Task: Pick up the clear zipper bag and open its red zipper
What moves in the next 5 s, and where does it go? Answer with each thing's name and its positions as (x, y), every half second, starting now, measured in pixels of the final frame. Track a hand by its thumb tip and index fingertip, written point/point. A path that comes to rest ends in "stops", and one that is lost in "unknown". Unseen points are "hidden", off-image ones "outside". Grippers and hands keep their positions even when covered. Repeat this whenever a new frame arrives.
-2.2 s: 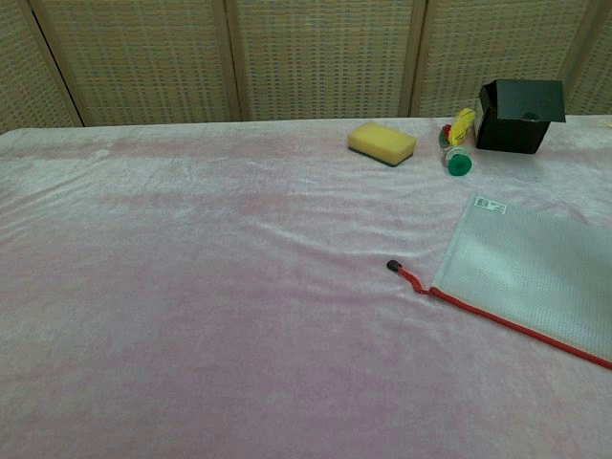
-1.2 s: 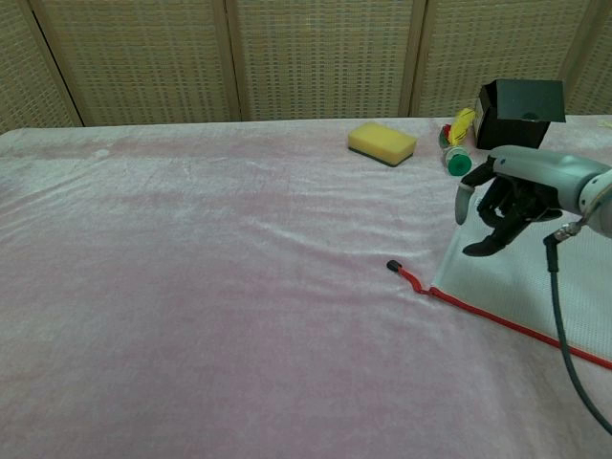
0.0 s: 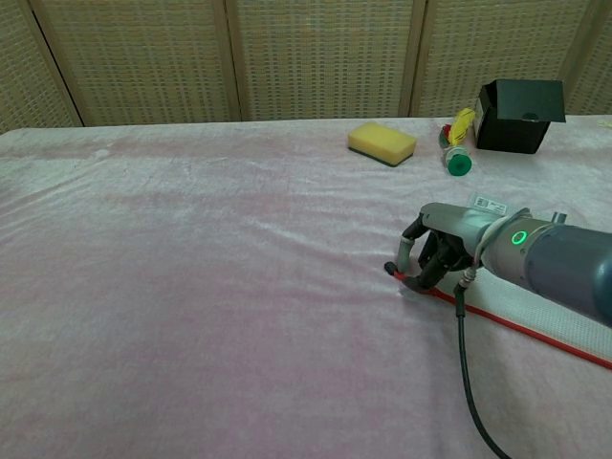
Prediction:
clear mesh bag with red zipper: (563, 278) (563, 278) (563, 278) (563, 275) (562, 274) (563, 273) (563, 273) (553, 270) (518, 253) (437, 226) (415, 227)
right robot hand: (404, 281)/(401, 271) (410, 280)/(408, 271) (410, 280)/(411, 273) (410, 274)/(411, 267) (412, 268)/(413, 262) (419, 257)/(421, 252) (416, 255)/(417, 250) (393, 225)/(393, 218) (355, 128)/(354, 121) (300, 42)/(301, 33) (289, 39)/(289, 30)

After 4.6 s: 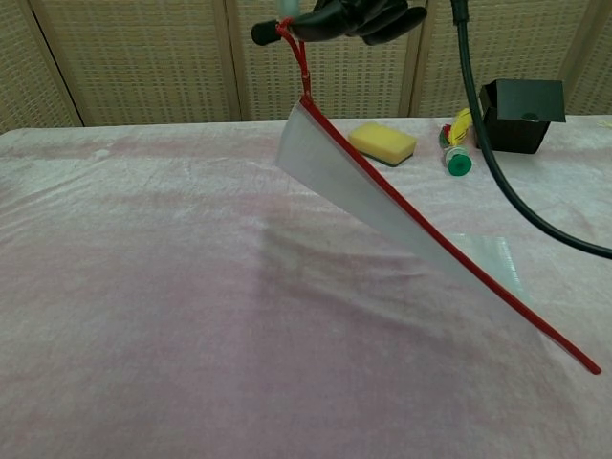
clear mesh bag with red zipper: (419, 221) (414, 228) (413, 225) (413, 222) (422, 221) (423, 204) (408, 178) (373, 159) (355, 137) (329, 109) (306, 83)
left robot hand: outside (56, 165)/(88, 37) (187, 177)/(223, 91) (280, 172)/(306, 116) (310, 150)/(316, 128) (309, 121)/(308, 113) (294, 87)/(292, 82) (283, 65)/(280, 60) (282, 47)/(279, 44) (270, 9)/(267, 8) (246, 0)/(243, 0)
right robot hand: (289, 26)/(290, 17) (290, 42)/(289, 34) (288, 38)/(287, 30) (288, 33)/(288, 23) (290, 32)/(290, 22) (311, 38)/(311, 29) (350, 66)/(349, 57) (372, 86)/(369, 77) (370, 96)/(368, 85) (382, 113)/(383, 102) (413, 151)/(414, 141)

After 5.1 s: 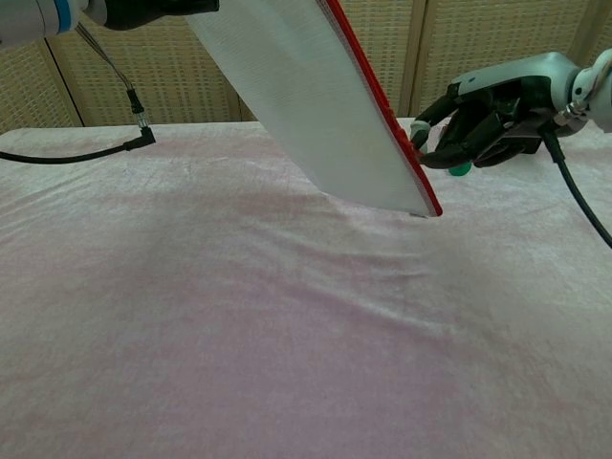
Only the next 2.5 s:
clear mesh bag with red zipper: (302, 78) (293, 66) (283, 60) (272, 69) (244, 151) (211, 252)
left robot hand: (241, 0)/(238, 0) (229, 0)/(226, 0) (218, 0)/(215, 0) (212, 0)/(209, 0) outside outside
right robot hand: (421, 160)/(421, 149) (453, 196)/(451, 186) (467, 216)/(466, 206) (478, 225)/(458, 190) (517, 212)/(468, 128) (555, 183)/(506, 85)

